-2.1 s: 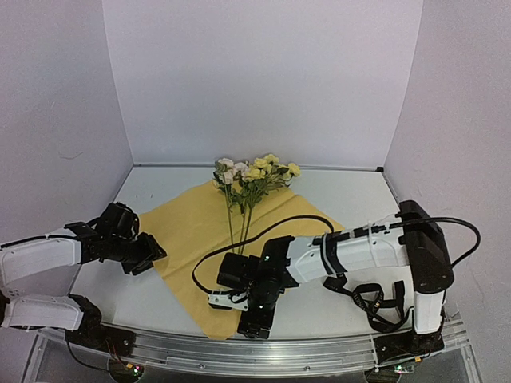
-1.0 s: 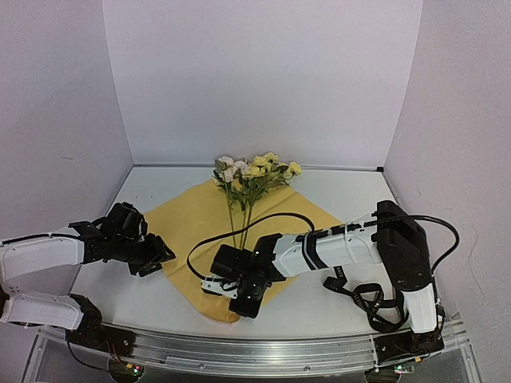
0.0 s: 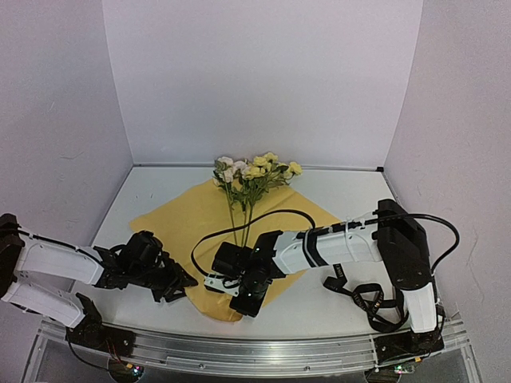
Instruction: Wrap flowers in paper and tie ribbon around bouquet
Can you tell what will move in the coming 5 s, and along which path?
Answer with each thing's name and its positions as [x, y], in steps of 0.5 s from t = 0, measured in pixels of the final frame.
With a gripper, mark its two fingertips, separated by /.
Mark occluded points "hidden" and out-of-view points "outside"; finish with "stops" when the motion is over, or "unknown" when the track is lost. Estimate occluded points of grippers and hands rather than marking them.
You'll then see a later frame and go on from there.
yellow and orange wrapping paper: [230, 243] [230, 246] [233, 245] [235, 243] [237, 243] [239, 247] [240, 250] [238, 259] stops
bunch of flowers: [253, 190] [253, 190] [253, 190] [252, 191] [252, 192] [252, 194] [252, 196] [254, 203] stops
left gripper: [185, 294]/[197, 283] [188, 289]/[195, 285] [188, 285]/[195, 281] [188, 281]/[195, 277] [187, 279]/[195, 274] [180, 279]/[189, 270] [172, 280]/[184, 266] [157, 282]/[171, 272] [169, 272]/[180, 265] [196, 270]/[203, 263] [197, 263]/[204, 257]
right gripper: [243, 315]/[244, 312] [248, 314]/[252, 306] [246, 322]/[250, 315] [245, 330]/[247, 323] [244, 336]/[245, 330] [246, 341]/[247, 334] [249, 345]/[249, 338] [255, 345]/[255, 339] [251, 346]/[251, 341] [254, 327]/[254, 322] [252, 302]/[252, 298]

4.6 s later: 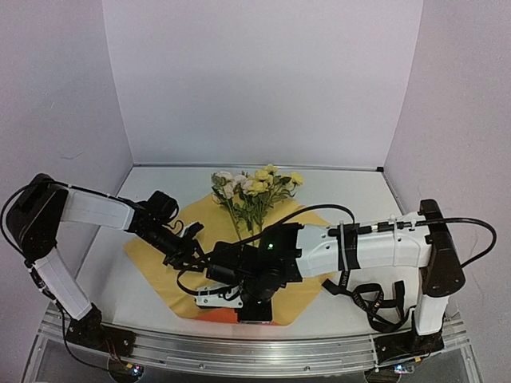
yellow and orange wrapping paper: [238, 259] [239, 255] [241, 250] [242, 246] [245, 247] [248, 248] [251, 250] [244, 247] [238, 243] stops
left gripper: [202, 270]/[208, 263] [195, 261]/[203, 255] [187, 252]/[197, 248] [180, 243]/[192, 240] [172, 249]/[183, 244] [164, 255]/[174, 248] [156, 260]/[165, 252] [158, 246]/[168, 239] [160, 231]/[170, 227] [168, 243]/[177, 239] [177, 255]/[185, 252]
right gripper: [255, 322]/[255, 318] [251, 295]/[251, 291] [247, 268]/[248, 264] [244, 240]/[245, 237] [252, 260]/[253, 256] [260, 279]/[262, 275] [268, 298]/[270, 294] [253, 271]/[254, 268] [237, 244]/[238, 241] stops

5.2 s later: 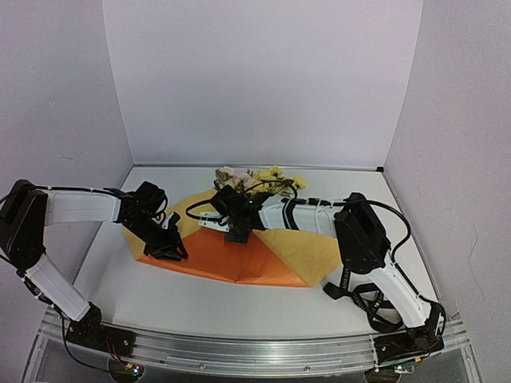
black printed ribbon: [370, 300] [370, 300] [370, 300] [370, 300] [370, 300] [375, 301] [383, 302] [385, 301] stops
left gripper: [180, 259]/[188, 257] [180, 267]/[187, 265] [181, 269]/[188, 267] [182, 269]/[188, 267] stops
right gripper: [236, 242]/[236, 239] [244, 239]/[247, 235] [291, 251]/[291, 241] [319, 268]/[316, 255] [325, 281]/[322, 268] [335, 287]/[333, 276] [344, 286]/[342, 276] [326, 279]/[318, 271] [308, 273]/[293, 267] [296, 272]/[281, 269] [297, 278]/[290, 278]

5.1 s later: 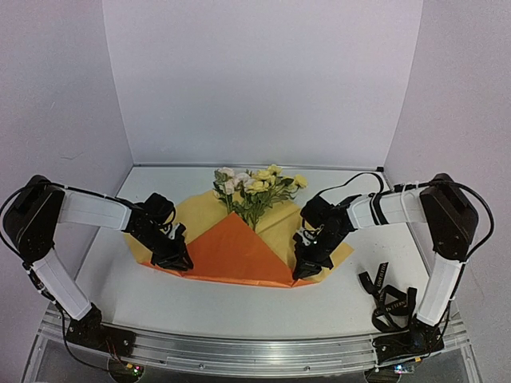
left gripper: [187, 270]/[192, 267] [194, 274]/[200, 271] [200, 277]/[205, 274] [200, 277]/[205, 274] [200, 277]/[205, 274] [200, 277]/[205, 274] [200, 277]/[205, 274] [200, 277]/[206, 274] [200, 277]/[206, 274] [200, 277]/[206, 274] [203, 274]/[210, 272]
right gripper: [299, 278]/[293, 278] [313, 276]/[303, 275] [309, 272]/[297, 270] [262, 266]/[256, 264] [244, 273]/[239, 270] [245, 280]/[241, 278] [253, 284]/[248, 281] [262, 285]/[258, 283] [276, 286]/[272, 283] [302, 283]/[298, 279] [319, 280]/[315, 276]

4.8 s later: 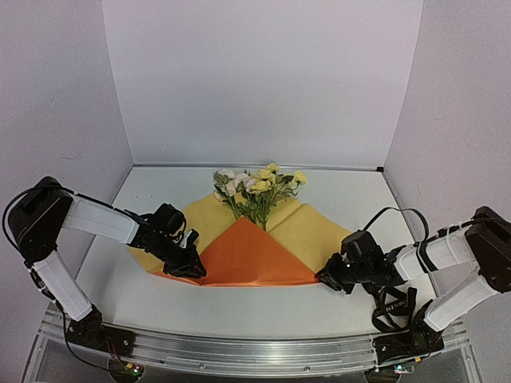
left gripper: [200, 277]/[206, 274] [209, 267]/[217, 266] [226, 285]/[234, 283] [218, 287]/[225, 286] [200, 283]/[206, 281] [185, 282]/[190, 278] [172, 280]/[177, 275] [162, 280]/[168, 274] [149, 274]/[157, 266] [182, 273]/[191, 267] [223, 272]/[232, 270]

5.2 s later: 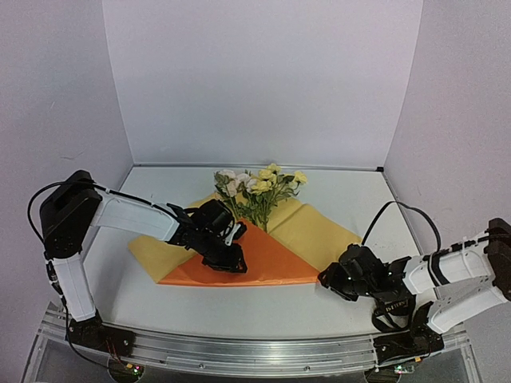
left gripper: [237, 272]/[246, 271] [239, 273]/[247, 272] [242, 273]/[250, 272] [245, 272]/[253, 271] [248, 271]/[256, 270] [257, 274]/[265, 273] [275, 281]/[282, 280] [281, 279]/[288, 277] [287, 269]/[294, 268] [293, 260]/[300, 258] [295, 260]/[301, 258]
right gripper: [323, 284]/[318, 276] [326, 286]/[322, 278] [328, 287]/[325, 279] [327, 286]/[325, 279] [326, 285]/[326, 278] [326, 284]/[326, 276] [327, 280]/[326, 273] [330, 279]/[328, 269] [332, 282]/[330, 272] [334, 285]/[332, 274] [322, 271]/[316, 262]

